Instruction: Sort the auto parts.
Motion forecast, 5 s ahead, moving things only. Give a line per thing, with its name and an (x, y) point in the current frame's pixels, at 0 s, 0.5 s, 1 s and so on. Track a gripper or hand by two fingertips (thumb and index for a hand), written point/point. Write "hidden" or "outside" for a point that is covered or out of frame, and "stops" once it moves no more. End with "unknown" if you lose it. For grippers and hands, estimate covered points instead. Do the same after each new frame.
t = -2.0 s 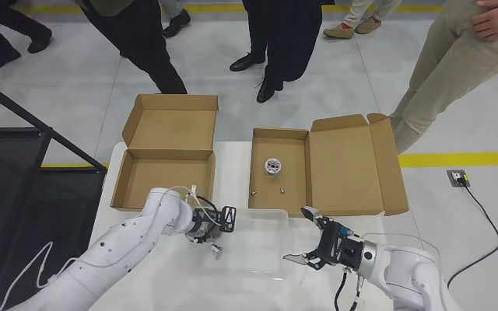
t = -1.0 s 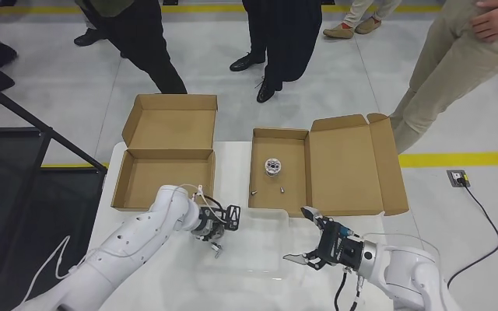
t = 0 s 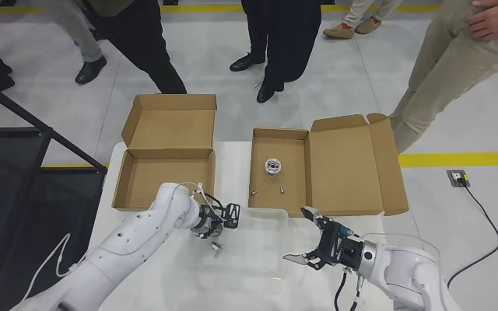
round metal flange: (211, 232) (211, 232) (212, 231) (215, 225) (217, 219) (208, 209) (192, 196) (175, 183) (172, 179) (169, 175) (173, 174)
bystander's hand: (473, 3)/(467, 20) (467, 1)/(461, 19) (451, 9)/(445, 27) (435, 5)/(429, 17) (419, 1)/(413, 6) (414, 0)/(408, 3) (416, 0)/(410, 3) (418, 0)/(412, 4) outside outside outside
robot's left gripper: (219, 219)/(216, 236) (217, 224)/(214, 238) (220, 225)/(218, 233) (229, 219)/(228, 228) (221, 213)/(221, 222) (219, 212)/(219, 221) (197, 193)/(199, 203) (172, 178)/(173, 188) (161, 177)/(164, 185) (166, 169)/(169, 176) (170, 168)/(174, 174)

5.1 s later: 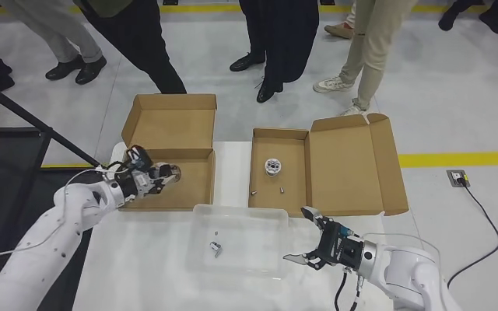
round metal flange: (174, 173) (177, 176) (174, 180) (176, 182) (177, 185) hidden (177, 186) stops
robot's left gripper: (171, 169)/(175, 175) (175, 171)/(178, 177) (175, 175)/(178, 181) (176, 179)/(180, 185) (169, 165)/(184, 190) (190, 154)/(200, 183) (220, 193)/(217, 233) (221, 209)/(210, 264) (216, 225)/(203, 267) (217, 226)/(203, 263) (223, 230)/(212, 257)

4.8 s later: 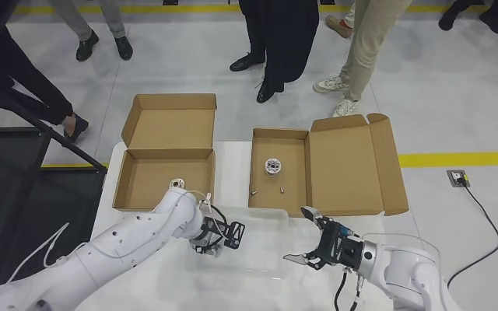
small metal elbow fitting: (216, 249) (216, 249) (218, 248) (223, 245) (218, 234) (193, 224) (167, 221) (171, 217) (167, 193) hidden hidden
robot's left gripper: (222, 227)/(209, 259) (223, 233)/(214, 255) (221, 237)/(215, 251) (224, 240)/(223, 244) (222, 230)/(221, 234) (198, 207)/(198, 211) (171, 213)/(171, 218) (174, 209)/(175, 214) (167, 188)/(168, 193) (158, 178)/(159, 182) (158, 178)/(160, 182)

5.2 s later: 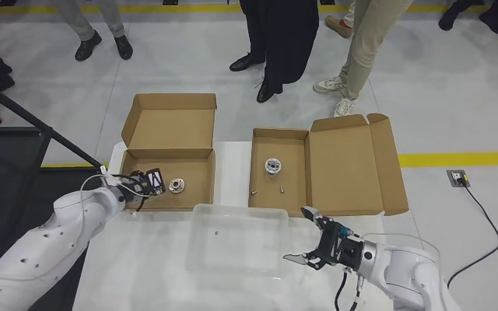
robot's left gripper: (157, 176)/(158, 179) (165, 180)/(166, 184) (166, 177)/(167, 181) (169, 175)/(170, 178) (172, 176)/(173, 179) (172, 176)/(173, 182) (170, 172)/(173, 187) (170, 174)/(173, 191) (168, 171)/(171, 188) (165, 163)/(171, 179) (145, 153)/(168, 183)

